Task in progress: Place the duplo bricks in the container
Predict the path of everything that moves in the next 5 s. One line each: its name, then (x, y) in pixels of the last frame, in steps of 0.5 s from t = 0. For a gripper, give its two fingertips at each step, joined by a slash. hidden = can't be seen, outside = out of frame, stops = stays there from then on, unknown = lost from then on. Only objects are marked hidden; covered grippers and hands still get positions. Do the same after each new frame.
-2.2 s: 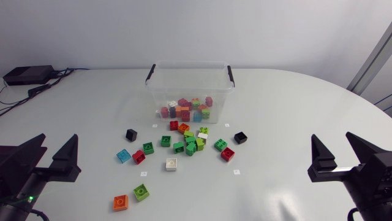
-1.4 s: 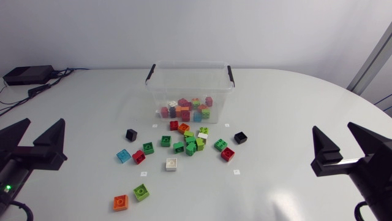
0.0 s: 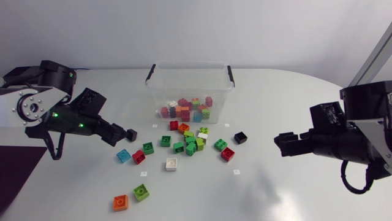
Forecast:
black duplo brick: (131, 135) (131, 135) (133, 135) (134, 130) (134, 122) (132, 92) (151, 66) (171, 85) (191, 104) (195, 108) (195, 109)
black duplo brick: (241, 138) (241, 138) (241, 138) hidden hidden (241, 133) (244, 118) (227, 94) (209, 70) hidden hidden
robot's left gripper: (110, 128)/(129, 139) (121, 132)/(137, 141) (127, 137)/(139, 143) (132, 136)/(138, 140) (130, 125)/(135, 128) (124, 91)/(131, 95) (146, 70)/(153, 73) (163, 67)/(170, 70) (162, 64)/(179, 70) (128, 65)/(148, 74) (105, 110)/(122, 122)
robot's right gripper: (272, 143)/(299, 140) (260, 149)/(283, 139) (253, 151)/(274, 139) (238, 147)/(256, 137) (233, 145)/(248, 136) (238, 140)/(244, 137) (241, 122)/(248, 118) (233, 91)/(241, 87) (210, 74)/(218, 70) (196, 65)/(203, 62) (185, 72)/(201, 65)

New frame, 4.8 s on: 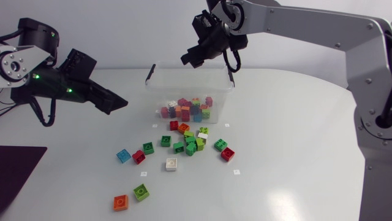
light blue duplo brick: (124, 156) (124, 156) (124, 156) (124, 156) (123, 151) (121, 141) (123, 117) (129, 88) (140, 80) (158, 92) (173, 104)
red duplo brick: (227, 154) (227, 154) (227, 154) (227, 154) (227, 154) (227, 154) (227, 154) (227, 155) (226, 146) (225, 126) (223, 106)
robot's left gripper: (111, 96)/(129, 107) (104, 129)/(119, 144) (108, 146)/(119, 163) (116, 145)/(124, 160) (121, 151)/(127, 163) (120, 156)/(123, 162) (123, 120)/(127, 126) (126, 91)/(132, 96) (141, 76)/(147, 80) (163, 70)/(170, 74) (163, 65)/(178, 72)
robot's right gripper: (191, 65)/(198, 62) (187, 68)/(207, 58) (206, 107)/(227, 90) (221, 144)/(240, 125) (225, 158)/(242, 138) (225, 170)/(241, 150) (226, 160)/(238, 143) (225, 159)/(233, 147) (228, 161)/(232, 155) (230, 136)/(235, 129) (220, 107)/(227, 101)

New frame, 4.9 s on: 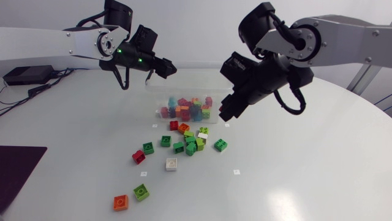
light blue duplo brick: (173, 103) (175, 109) (177, 115) stops
red duplo brick: (225, 109) (214, 91) (203, 72) (201, 78) (215, 116) stops
orange duplo brick: (121, 203) (121, 203) (121, 203) (121, 203) (121, 203) (121, 203) (121, 199) (122, 180) (123, 161) (130, 124) (143, 79)
green duplo brick: (221, 145) (221, 145) (221, 145) (221, 145) (221, 145) (221, 145) (221, 145) (221, 145) (221, 145) (222, 145) (227, 140)
robot's left gripper: (165, 67)/(177, 73) (144, 60)/(162, 71) (114, 90)/(129, 109) (109, 132)/(118, 158) (111, 170)/(109, 204) (119, 182)/(114, 215) (124, 194)/(121, 218) (124, 202)/(124, 213) (122, 169)/(123, 181) (134, 123)/(137, 133) (146, 79)/(152, 86)
robot's right gripper: (223, 115)/(229, 109) (209, 82)/(216, 76) (201, 75)/(207, 71) (193, 76)/(205, 69) (198, 78)/(216, 64) (213, 126)/(228, 106) (220, 142)/(235, 121) (218, 156)/(233, 139) (215, 159)/(229, 143) (216, 150)/(225, 140) (224, 144)/(229, 139)

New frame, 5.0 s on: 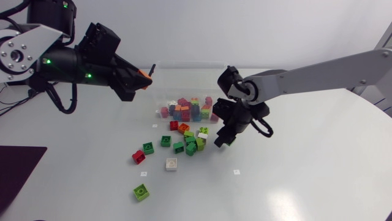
orange duplo brick: (143, 79) (159, 70) (165, 92) (170, 115) stops
green duplo brick: (227, 140) (226, 117) (216, 93) (207, 70) (207, 76) (204, 92) (202, 101) (202, 101) hidden hidden hidden
red duplo brick: (138, 157) (138, 157) (138, 157) (138, 157) (138, 157) (138, 157) (138, 157) (138, 157) (137, 155) (134, 152) (134, 150)
robot's left gripper: (146, 79)/(152, 86) (161, 61)/(168, 65) (164, 69)/(177, 73) (134, 46)/(156, 54) (123, 97)/(140, 114) (122, 121)/(135, 141) (126, 144)/(137, 163) (133, 156)/(141, 169) (136, 151)/(141, 158) (129, 148)/(134, 155) (128, 146)/(140, 163)
robot's right gripper: (224, 144)/(229, 139) (222, 119)/(228, 114) (213, 86)/(220, 81) (203, 72)/(210, 68) (199, 74)/(206, 70) (196, 75)/(214, 66) (197, 102)/(215, 85) (203, 145)/(217, 124) (193, 168)/(201, 143) (179, 178)/(185, 153) (178, 180)/(184, 154)

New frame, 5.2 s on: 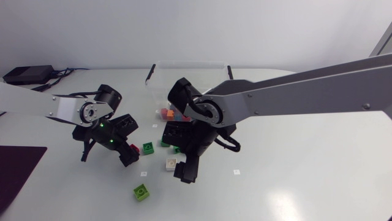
red duplo brick: (134, 150) hidden hidden hidden (119, 129) (133, 102) (150, 83) (165, 89) (169, 106) (166, 107) (165, 108)
white duplo brick: (171, 164) (171, 164) (171, 164) (171, 164) hidden hidden (188, 130) (196, 104) (199, 82) (199, 70) (203, 90)
robot's left gripper: (126, 147)/(138, 163) (131, 149)/(137, 156) (126, 142)/(130, 148) (119, 134)/(125, 140) (118, 131)/(123, 137) (126, 102)/(132, 107) (154, 82)/(160, 86) (166, 74)/(173, 77) (156, 62)/(173, 69) (136, 82)/(152, 96) (130, 132)/(140, 157)
robot's right gripper: (178, 181)/(184, 155) (177, 182)/(183, 157) (174, 179)/(178, 155) (171, 180)/(174, 159) (174, 174)/(175, 166) (179, 165)/(180, 156) (189, 141)/(192, 133) (198, 120)/(202, 113) (198, 86)/(204, 81) (199, 75)/(205, 71) (197, 78)/(207, 72)

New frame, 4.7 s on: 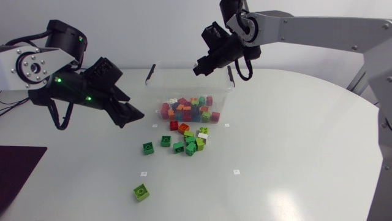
white duplo brick: (199, 66) (205, 106) (215, 109) hidden hidden hidden hidden hidden hidden hidden hidden
lime green duplo brick: (141, 193) (141, 193) (141, 193) (140, 189) (140, 186) (137, 179) (129, 167) (125, 160) (126, 149) (135, 110) (146, 82)
robot's left gripper: (131, 101)/(145, 119) (128, 150)/(135, 177) (132, 171)/(141, 196) (135, 184)/(144, 206) (138, 191)/(142, 202) (132, 176)/(137, 184) (127, 170)/(132, 178) (123, 163)/(128, 171) (123, 157)/(128, 164) (135, 109)/(141, 116) (146, 87)/(152, 92)
robot's right gripper: (198, 73)/(204, 70) (195, 78)/(210, 69) (201, 80)/(218, 69) (204, 101)/(222, 88) (202, 146)/(216, 128) (192, 159)/(205, 142) (186, 158)/(198, 143) (183, 160)/(195, 145) (188, 162)/(197, 147) (187, 159)/(192, 147) (190, 159)/(193, 152)

